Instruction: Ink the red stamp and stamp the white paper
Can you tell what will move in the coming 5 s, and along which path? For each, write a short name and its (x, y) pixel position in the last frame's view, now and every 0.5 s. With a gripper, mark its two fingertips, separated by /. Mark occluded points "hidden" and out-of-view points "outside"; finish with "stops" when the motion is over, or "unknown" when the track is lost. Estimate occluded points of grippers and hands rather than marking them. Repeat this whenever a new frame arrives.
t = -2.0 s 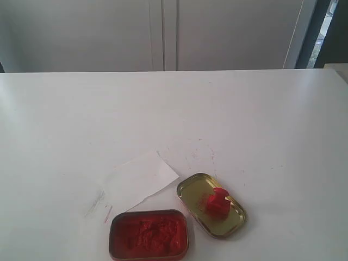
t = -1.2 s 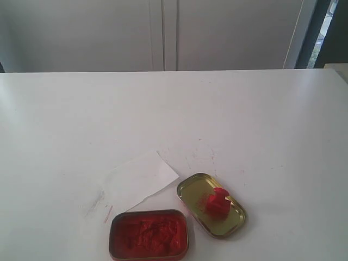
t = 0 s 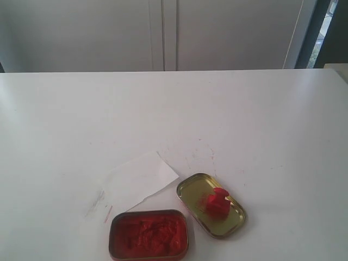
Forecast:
robot's right gripper: outside outside outside outside outside outside outside outside (334, 156)/(334, 156) (276, 155)/(276, 155) (236, 163)/(236, 163)

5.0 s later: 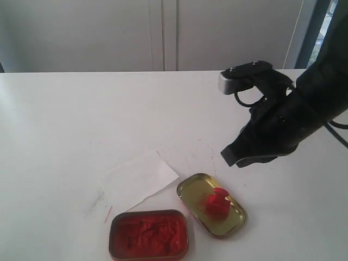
robot's right gripper: (236, 163)/(236, 163) (223, 175)/(223, 175) (217, 192)/(217, 192) (215, 194)/(219, 179) (214, 202)/(217, 185) (216, 200)/(219, 183) (217, 207)/(220, 191) (218, 210)/(221, 194) (217, 210)/(220, 195) (217, 206)/(219, 199) (214, 189)/(218, 183)

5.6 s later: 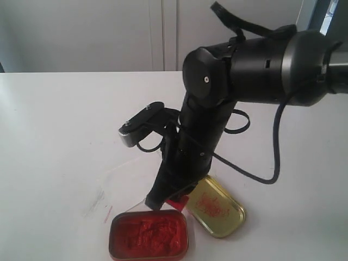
red stamp: (177, 198) (163, 217) (152, 232) (151, 234) (151, 238) stops
robot's right gripper: (174, 197)/(180, 190) (160, 222)/(166, 214) (152, 230)/(158, 223) (151, 231)/(157, 223) (153, 238)/(159, 230) (154, 244)/(160, 237) (155, 247)/(161, 239) (156, 245)/(162, 238) (156, 245)/(162, 238) (153, 240)/(159, 233) (153, 237)/(159, 230)

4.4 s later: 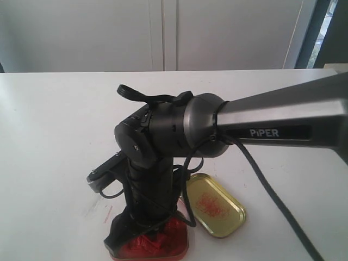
red stamp: (150, 240) (151, 240) (152, 238) (152, 236) (152, 230) (152, 230) (151, 222) (148, 221) (150, 223) (152, 222) (148, 216)
red ink pad tin: (148, 235) (148, 235) (151, 234) (151, 233) (151, 229) (151, 229) (148, 222) (145, 221) (146, 222) (147, 221) (144, 215)
robot's right gripper: (154, 241)/(160, 234) (152, 237)/(159, 230) (154, 234)/(160, 227) (153, 231)/(159, 225) (153, 225)/(159, 219) (153, 224)/(158, 218) (150, 217)/(156, 211) (148, 216)/(153, 210) (147, 216)/(153, 210) (147, 213)/(153, 207) (147, 211)/(153, 206)

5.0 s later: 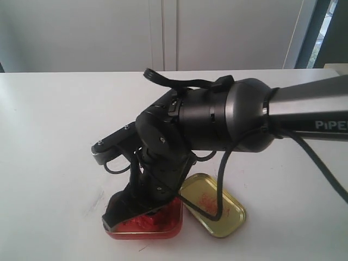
red stamp: (148, 216) (153, 219) (155, 217) (157, 217) (159, 217) (160, 216) (162, 215) (165, 192) (168, 169) (171, 146) (163, 151)
red ink pad tin: (144, 215) (144, 215) (146, 213) (149, 213) (150, 215) (149, 220) (148, 224) stops
robot's right gripper: (147, 211)/(153, 206) (147, 214)/(153, 209) (149, 211)/(156, 207) (150, 213)/(157, 209) (155, 213)/(162, 210) (151, 213)/(157, 210) (151, 214)/(158, 211) (152, 203)/(158, 199) (176, 155)/(182, 152) (167, 145)/(173, 142) (156, 145)/(161, 143)

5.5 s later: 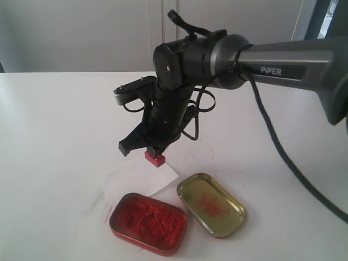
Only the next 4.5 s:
red stamp: (156, 156) (145, 160) (144, 163) (143, 166) (143, 168) (141, 168) stops
robot's right gripper: (151, 156)/(157, 153) (143, 159)/(148, 156) (142, 161)/(147, 158) (142, 167)/(147, 164) (142, 173)/(147, 170) (140, 178)/(145, 174) (139, 178)/(144, 175) (139, 179)/(144, 176) (140, 178)/(145, 175) (139, 175)/(144, 172)

